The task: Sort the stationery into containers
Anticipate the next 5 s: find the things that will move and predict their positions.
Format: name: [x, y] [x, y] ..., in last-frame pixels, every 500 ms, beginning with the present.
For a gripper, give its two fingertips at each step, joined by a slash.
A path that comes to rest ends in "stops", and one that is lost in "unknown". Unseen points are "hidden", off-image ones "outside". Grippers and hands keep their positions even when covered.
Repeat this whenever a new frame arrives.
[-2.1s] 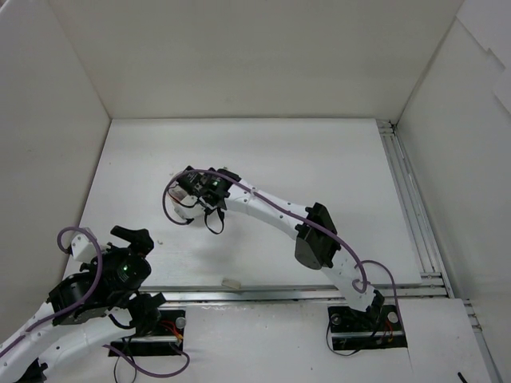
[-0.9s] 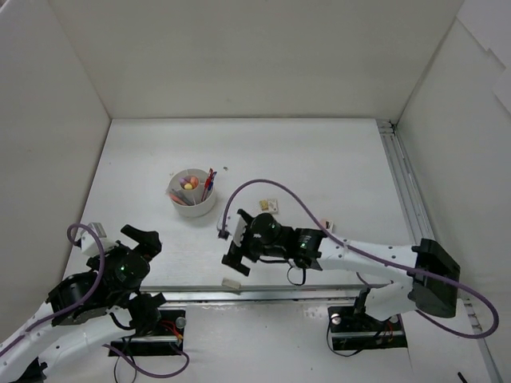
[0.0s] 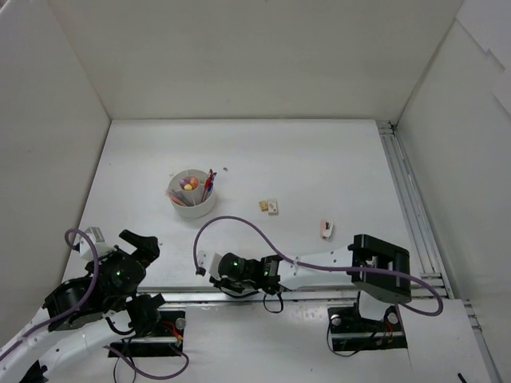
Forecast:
beige rectangular eraser: hidden hidden [192, 147] [191, 167] [204, 178] [208, 184] hidden hidden hidden hidden hidden
robot's left gripper: [134, 255]/[156, 237] [135, 254]/[157, 235] [133, 246]/[157, 227] [137, 237]/[162, 220] [139, 236]/[165, 221] [160, 220]/[190, 210] [232, 195]/[261, 198] [248, 201]/[274, 202] [239, 208]/[265, 206] [244, 207]/[269, 205] [259, 207]/[264, 207]
robot's right gripper: [225, 279]/[225, 277] [220, 196]/[222, 193] [191, 147]/[193, 145] [188, 166]/[189, 164] [185, 168]/[193, 158] [216, 147]/[241, 133] [298, 176]/[327, 176] [323, 190]/[353, 194] [321, 192]/[352, 196] stops

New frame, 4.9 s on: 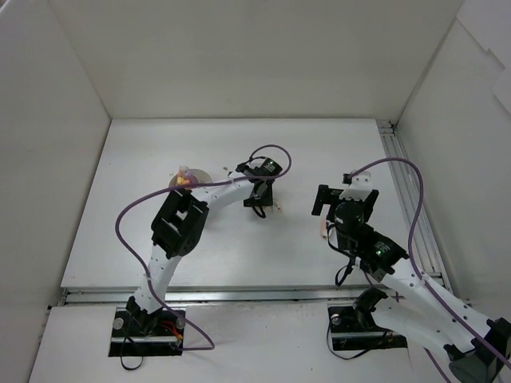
small white staple box: [276, 205] [276, 205] [276, 205] [276, 205] [276, 205] [276, 205] [276, 205] [274, 204] [266, 203] hidden hidden
robot's left gripper: [256, 206]/[265, 206] [253, 199]/[256, 199] [213, 182]/[216, 182] [206, 192]/[209, 193] [194, 192]/[213, 193] [220, 180]/[247, 185] [255, 196]/[280, 202] [269, 202]/[285, 205] [255, 197]/[259, 198] [198, 169]/[203, 168] [200, 167]/[205, 167]
robot's right gripper: [321, 194]/[351, 197] [322, 193]/[352, 197] [321, 194]/[352, 197] [321, 194]/[351, 197] [321, 194]/[351, 197] [328, 203]/[357, 209] [334, 208]/[361, 217] [332, 212]/[360, 221] stops

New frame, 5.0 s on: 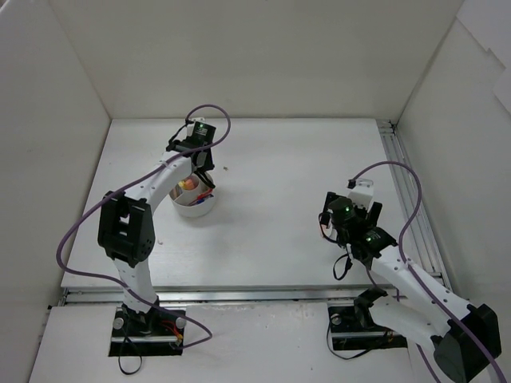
white round divided organizer: [192, 193] [193, 194] [193, 195] [193, 202] [194, 207] [196, 207] stops
robot's left gripper: [200, 167]/[205, 167] [196, 168]/[201, 167] [189, 171]/[193, 170] [181, 181]/[186, 180] [177, 183]/[183, 183] [170, 196]/[175, 195] [176, 205]/[180, 203] [169, 208]/[185, 201] [171, 204]/[197, 196] [178, 205]/[205, 201] [188, 203]/[214, 202]
robot's right gripper: [332, 212]/[360, 219] [331, 212]/[360, 219] [331, 212]/[360, 218] [329, 212]/[357, 219] [327, 213]/[356, 219] [326, 213]/[355, 219] [325, 213]/[353, 219] [325, 213]/[353, 219] [317, 219]/[344, 226] [322, 231]/[333, 234] [312, 222]/[319, 223]

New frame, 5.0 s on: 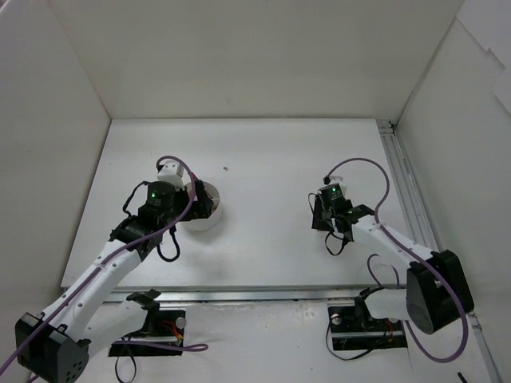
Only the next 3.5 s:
pink and white mini stapler: hidden [259, 225] hidden [256, 203] [193, 198] hidden [183, 204] [186, 208]
robot's left gripper: [186, 204]/[213, 202] [233, 203]/[254, 210] [243, 202]/[260, 207] [257, 205]/[260, 205] [200, 194]/[204, 193] [171, 205]/[174, 203] [179, 203]/[182, 201] [172, 205]/[190, 196]
robot's right gripper: [315, 224]/[322, 225] [265, 233]/[269, 228] [255, 220]/[260, 215] [256, 212]/[262, 207] [255, 211]/[278, 196] [273, 211]/[299, 199] [283, 213]/[310, 203] [286, 213]/[313, 204]

